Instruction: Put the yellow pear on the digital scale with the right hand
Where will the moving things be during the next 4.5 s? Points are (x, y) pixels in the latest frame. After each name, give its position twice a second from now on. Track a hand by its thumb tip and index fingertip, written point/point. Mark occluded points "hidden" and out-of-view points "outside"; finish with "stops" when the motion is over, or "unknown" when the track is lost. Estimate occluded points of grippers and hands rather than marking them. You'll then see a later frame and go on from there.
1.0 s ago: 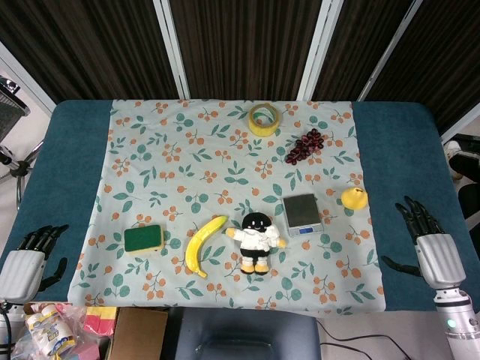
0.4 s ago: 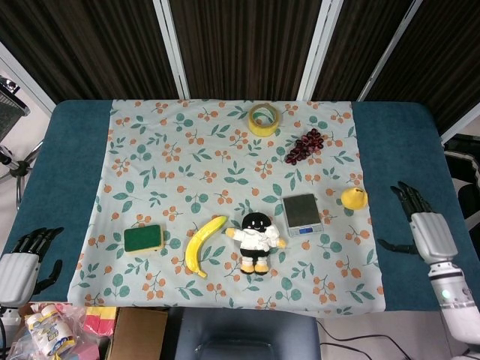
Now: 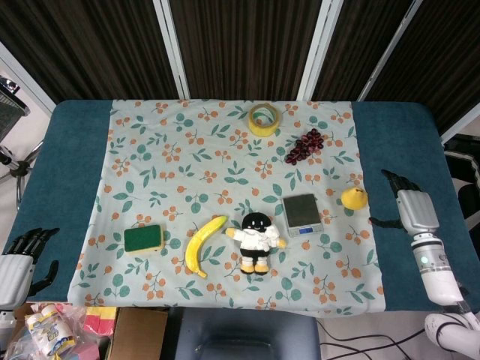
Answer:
yellow pear: (354, 198) (354, 198) (355, 199) (341, 197) (314, 205) (311, 205) (306, 206) stops
left robot hand: (55, 261)/(59, 229) (51, 263)/(53, 230) (50, 259)/(51, 228) (49, 261)/(50, 229) (44, 265)/(46, 235) (49, 264)/(52, 233) stops
right robot hand: (370, 218)/(382, 170) (353, 211)/(359, 176) (348, 211)/(355, 185) (335, 208)/(341, 184) (310, 217)/(313, 190) (307, 217)/(309, 191) (303, 219)/(304, 193) (318, 218)/(321, 173) (356, 225)/(367, 178) (386, 238)/(403, 191)

